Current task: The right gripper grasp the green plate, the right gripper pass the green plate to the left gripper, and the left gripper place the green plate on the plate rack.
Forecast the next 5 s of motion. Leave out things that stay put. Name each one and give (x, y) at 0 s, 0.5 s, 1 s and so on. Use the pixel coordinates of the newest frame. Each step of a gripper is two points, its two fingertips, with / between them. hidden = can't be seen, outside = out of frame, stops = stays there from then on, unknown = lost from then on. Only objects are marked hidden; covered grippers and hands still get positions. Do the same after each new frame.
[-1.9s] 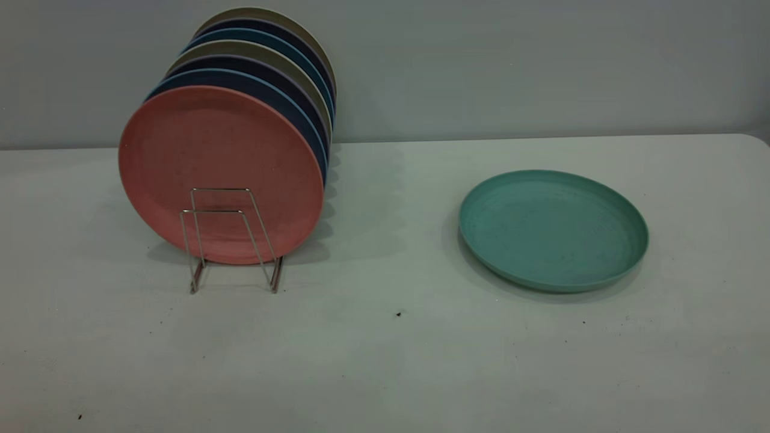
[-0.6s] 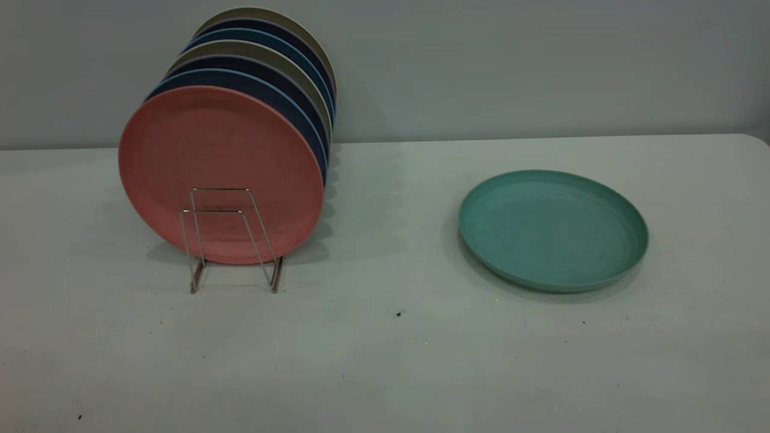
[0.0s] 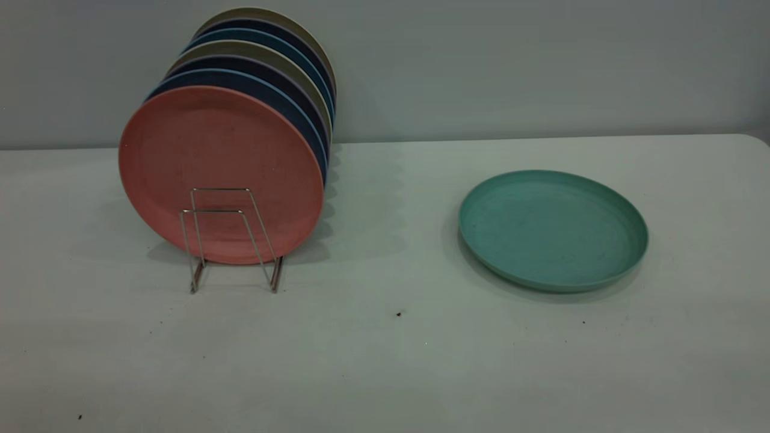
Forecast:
green plate: (553, 230) (553, 230) (553, 230) (553, 230) (553, 230) (541, 234) (495, 241) (461, 214) (427, 186) (371, 174) (187, 99)
robot's left gripper: outside outside (30, 104)/(84, 102) (272, 136)/(315, 129) (338, 166)/(381, 155) (338, 164)/(381, 153) (341, 169)/(384, 158) (352, 178)/(392, 168) (366, 182)/(375, 179) (340, 151)/(348, 153) (133, 26)/(136, 35)
robot's right gripper: outside outside (626, 198)/(674, 211) (621, 199)/(661, 219) (630, 238)/(663, 257) (608, 244)/(624, 257) (571, 237)/(571, 238) (532, 188)/(532, 189) (509, 186)/(513, 190) (571, 13)/(587, 47) outside

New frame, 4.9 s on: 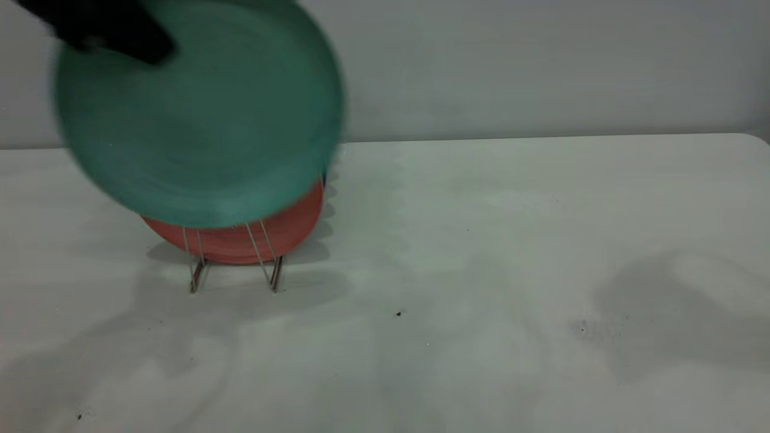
green plate: (199, 102) (130, 84) (149, 120) (168, 156) (201, 195) (211, 196) stops
robot's left gripper: (162, 39)/(166, 47) (106, 5)/(106, 17) (136, 43)/(134, 54) (154, 98)/(153, 109) (174, 120)/(174, 143) (155, 47)/(162, 85) outside outside outside outside outside

